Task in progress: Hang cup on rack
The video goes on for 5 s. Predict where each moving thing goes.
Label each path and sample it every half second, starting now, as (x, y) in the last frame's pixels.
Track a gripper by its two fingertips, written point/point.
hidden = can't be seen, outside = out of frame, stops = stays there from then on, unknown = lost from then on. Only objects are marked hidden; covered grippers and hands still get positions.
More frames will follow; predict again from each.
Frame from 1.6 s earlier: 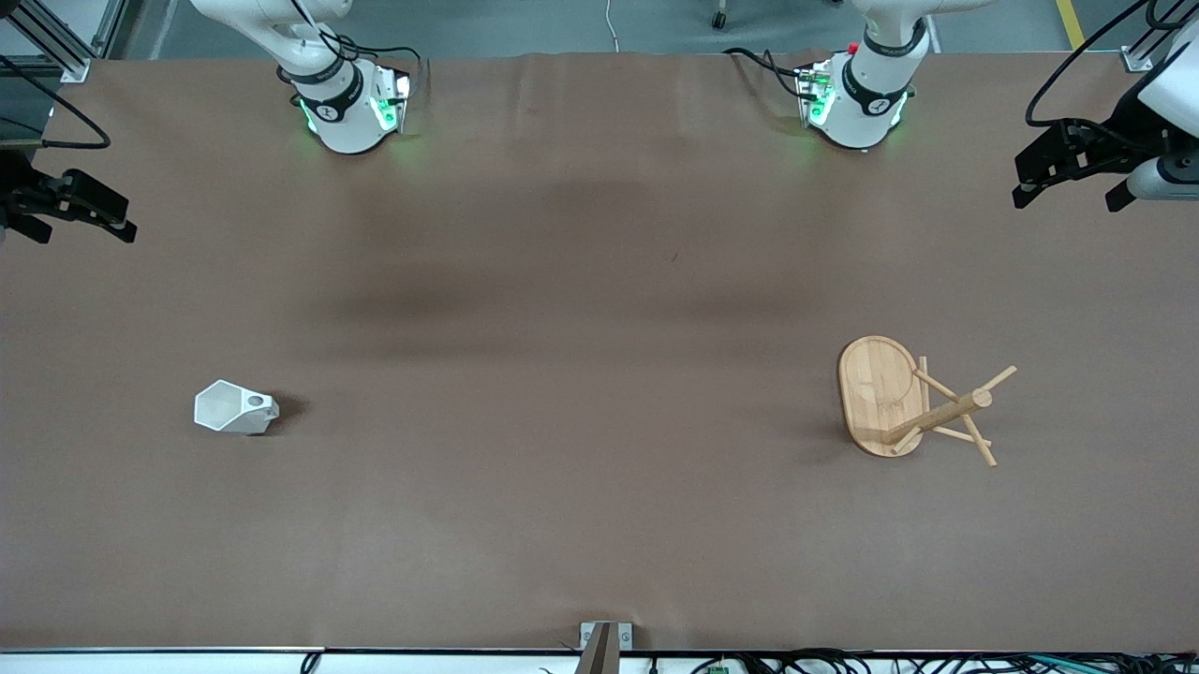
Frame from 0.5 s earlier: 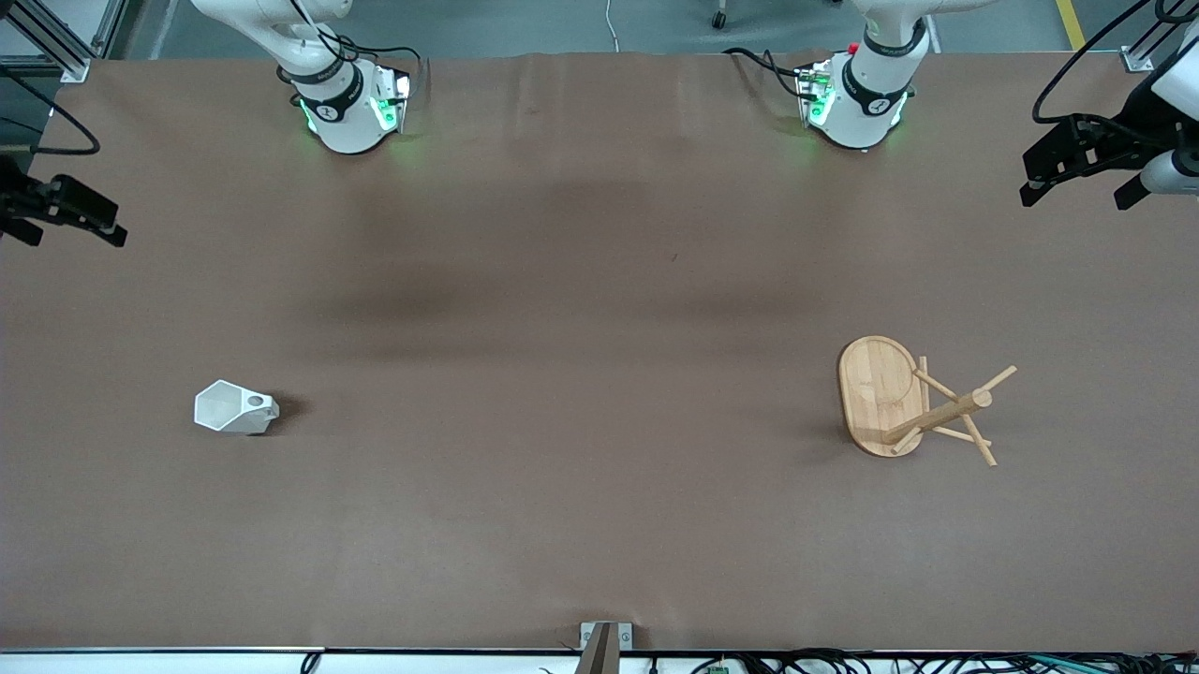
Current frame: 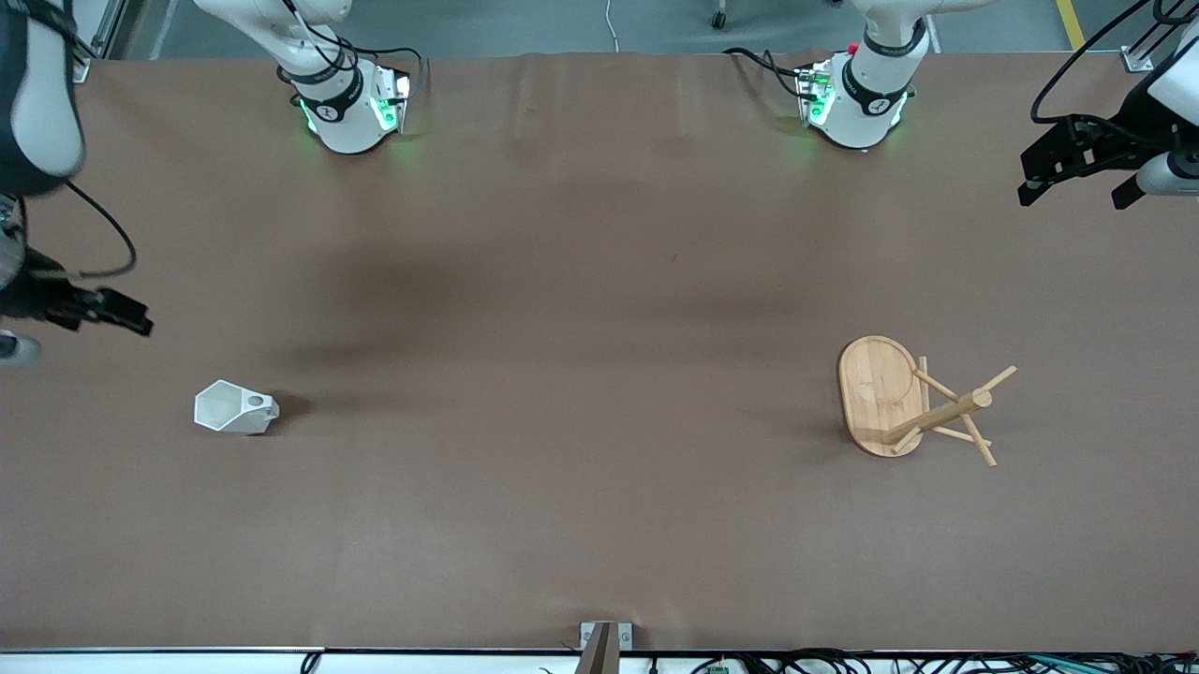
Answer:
white faceted cup: (234, 406) (234, 406) (234, 407) (236, 409) (237, 412) (250, 410) (296, 395) (406, 369) (506, 337) (590, 308) (627, 288)
robot's left gripper: (1025, 200)/(1111, 202) (1022, 201)/(1108, 204) (1013, 202)/(1099, 206) (1012, 202)/(1098, 206) (1013, 200)/(1099, 204) (1014, 196)/(1099, 200) (1014, 196)/(1100, 200) (1014, 196)/(1100, 200) (1014, 196)/(1100, 200) (981, 190)/(1067, 198) (822, 162)/(897, 194)
robot's right gripper: (79, 322)/(144, 327) (153, 382)/(208, 386) (161, 394)/(214, 395) (177, 404)/(226, 404) (202, 415)/(221, 414) (204, 420)/(206, 420) (273, 404)/(275, 404) (386, 380)/(387, 380) (493, 346)/(494, 345) (582, 314)/(583, 314) (626, 301)/(627, 301)

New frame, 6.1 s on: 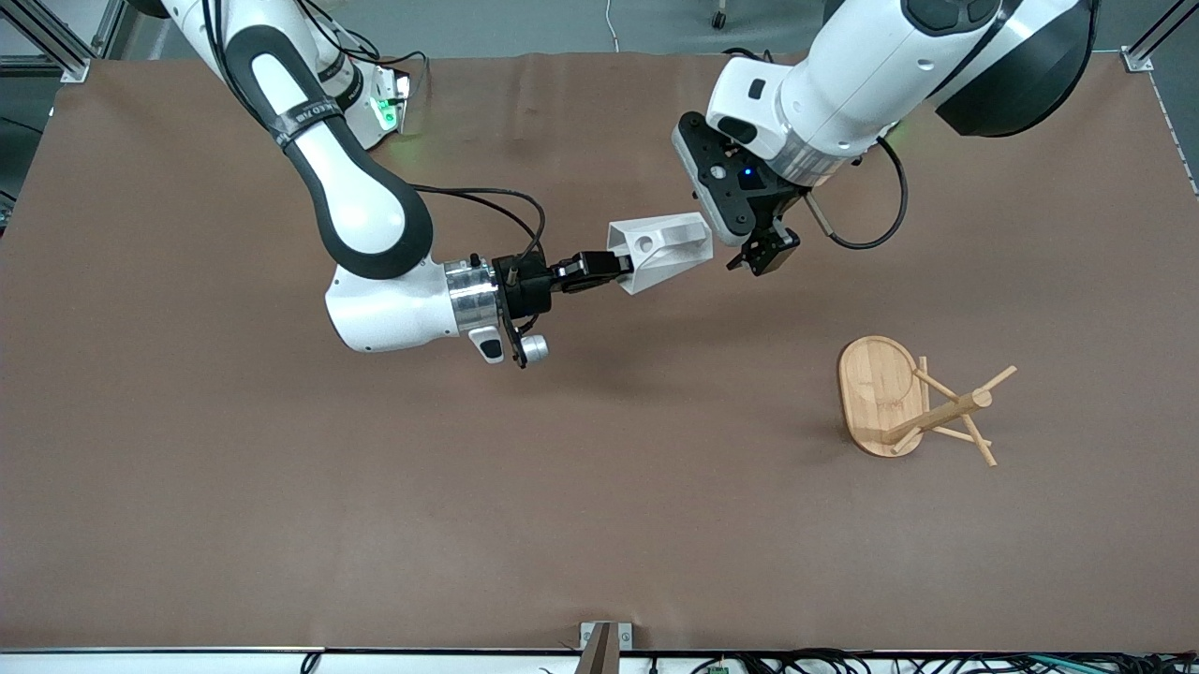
white faceted cup: (659, 251) (664, 244) (667, 238) (671, 242) (707, 280) (743, 318) (784, 351) (809, 364) (808, 367) (825, 364) (849, 365)
robot's left gripper: (700, 198)/(732, 263) (682, 196)/(711, 261) (672, 203)/(697, 265) (671, 208)/(693, 259) (680, 224)/(716, 268) (732, 281)/(783, 307) (758, 322)/(812, 330) (787, 341)/(837, 342) (783, 344)/(830, 349) (806, 336)/(853, 347) (832, 334)/(880, 347)
robot's right gripper: (647, 259)/(648, 258) (653, 250)/(654, 249) (657, 245)/(658, 245) (658, 247)/(659, 246) (638, 260)/(650, 246) (475, 319)/(502, 291) (277, 318)/(321, 295) (95, 293)/(167, 283) (19, 253)/(105, 249) (27, 240)/(109, 240) (41, 242)/(120, 242)

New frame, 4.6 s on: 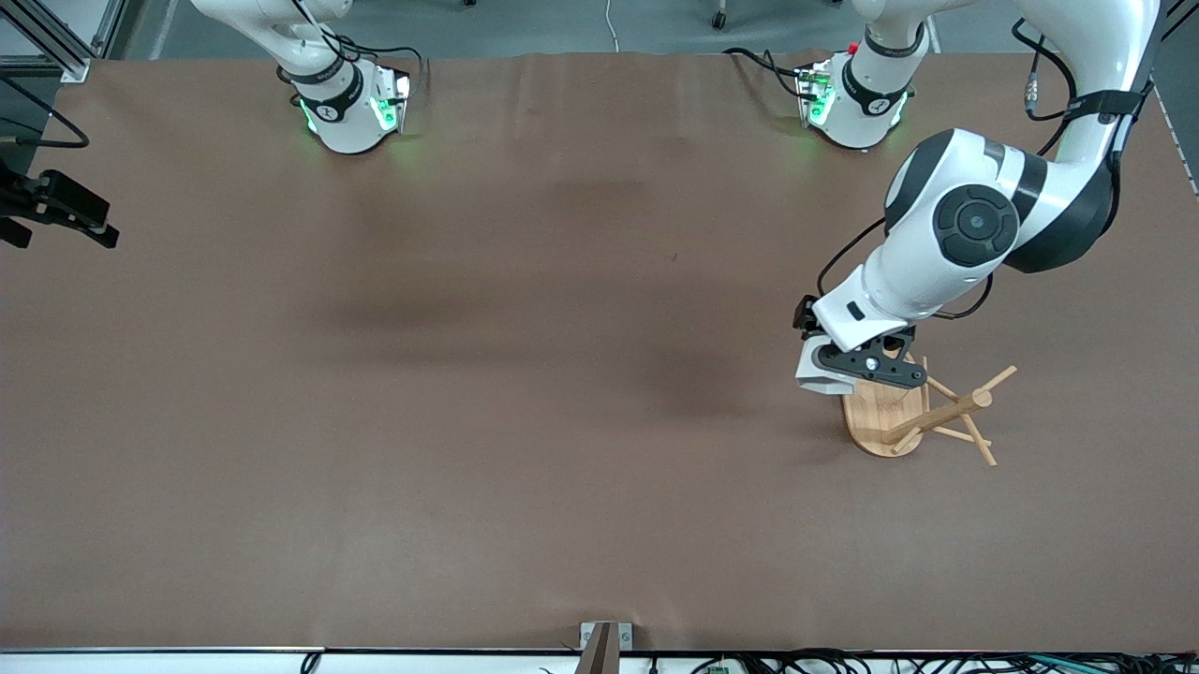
white faceted cup: (826, 363) (852, 365) (861, 369) (867, 371) (872, 373) (881, 376) (886, 378) (901, 396) (915, 414) stops
robot's left gripper: (808, 335)/(856, 346) (834, 334)/(882, 348) (844, 339)/(892, 353) (856, 341)/(903, 357) (859, 341)/(906, 358) (866, 343)/(913, 361) (873, 345)/(919, 363) (882, 353)/(928, 372) (889, 359)/(945, 383) (925, 351)/(993, 370) (971, 291)/(1057, 304)

